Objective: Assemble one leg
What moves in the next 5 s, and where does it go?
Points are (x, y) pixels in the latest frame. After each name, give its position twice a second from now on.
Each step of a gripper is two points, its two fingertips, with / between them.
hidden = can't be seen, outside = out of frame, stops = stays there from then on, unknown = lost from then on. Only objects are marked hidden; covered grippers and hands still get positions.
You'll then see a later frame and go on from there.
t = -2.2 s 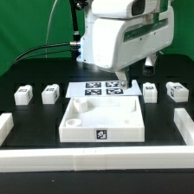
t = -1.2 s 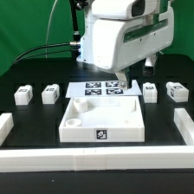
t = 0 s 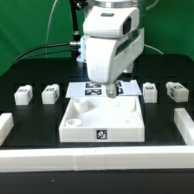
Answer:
white square tabletop: (103, 118) (103, 118) (103, 118) (103, 118) (103, 119) (103, 119) (103, 116) (105, 116) (110, 118) (115, 120) (134, 126)
gripper: (114, 95)/(125, 82) (109, 98)/(116, 84) (106, 99)/(108, 84) (104, 100)/(105, 85) (104, 106)/(105, 90) (106, 107)/(106, 91) (105, 101)/(106, 97) (105, 100)/(105, 98) (106, 101)/(106, 99) (115, 104)/(115, 102) (131, 109)/(130, 107)

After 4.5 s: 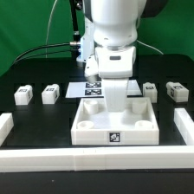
white square tabletop: (115, 120) (134, 126) (140, 129) (141, 130) stops
gripper: (115, 104)/(115, 102) (131, 109)/(130, 107) (137, 111)/(137, 109) (137, 113)/(137, 109) (137, 120)/(135, 104) (137, 120)/(135, 103) (131, 104)/(133, 89) (127, 100)/(133, 86) (121, 96)/(142, 86) (135, 90)/(161, 85) (166, 83)/(192, 80)

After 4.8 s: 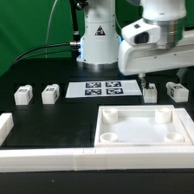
white table leg with tags: (177, 92) (177, 92) (177, 92) (177, 92) (177, 92) (177, 92) (177, 92) (177, 92) (175, 87) (170, 71) (169, 72)
gripper: (153, 87)/(178, 82) (171, 82)/outside (167, 80)/(192, 77) (166, 83)/(191, 80) (168, 88)/(192, 85) (167, 94)/(191, 90) (169, 94)/(187, 92) (173, 94)/(184, 92) (171, 89)/(182, 88) (164, 69)/(176, 68) (165, 70)/(178, 69)

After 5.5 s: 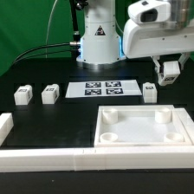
white table leg with tags: (169, 73) (160, 76) (159, 76) (167, 85) (173, 88) (170, 96) (177, 100) (176, 104) (176, 109) (177, 112) (175, 115)
gripper: (164, 72)/(177, 71) (152, 70)/(166, 68) (151, 71)/(166, 69) (159, 79)/(174, 76) (165, 84)/(181, 81) (162, 88)/(177, 86) (168, 94)/(184, 92) (170, 95)/(186, 93) (167, 104)/(183, 102) (169, 105)/(185, 103) (167, 109)/(183, 107)

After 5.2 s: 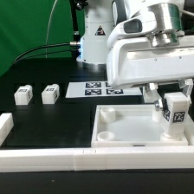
white square tabletop: (138, 130) (136, 130) (136, 130) (136, 130) (136, 130) (136, 130) (136, 130) (136, 130) (138, 130) (140, 130) (142, 131)
gripper: (166, 109)/(182, 107) (164, 111)/(180, 109) (155, 112)/(189, 108) (155, 112)/(190, 107) (154, 115)/(189, 109) (162, 109)/outside (162, 113)/outside (158, 114)/(192, 104) (167, 111)/(184, 107) (168, 110)/(187, 108) (167, 108)/(185, 111)

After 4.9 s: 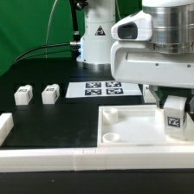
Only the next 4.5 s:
gripper: (167, 109)/(186, 110) (169, 106)/(182, 113) (177, 105)/(180, 114) (179, 104)/(181, 115) (175, 101)/(189, 120) (162, 109)/outside (155, 114)/outside (155, 116)/outside (166, 115)/(185, 114) (166, 115)/(185, 114)

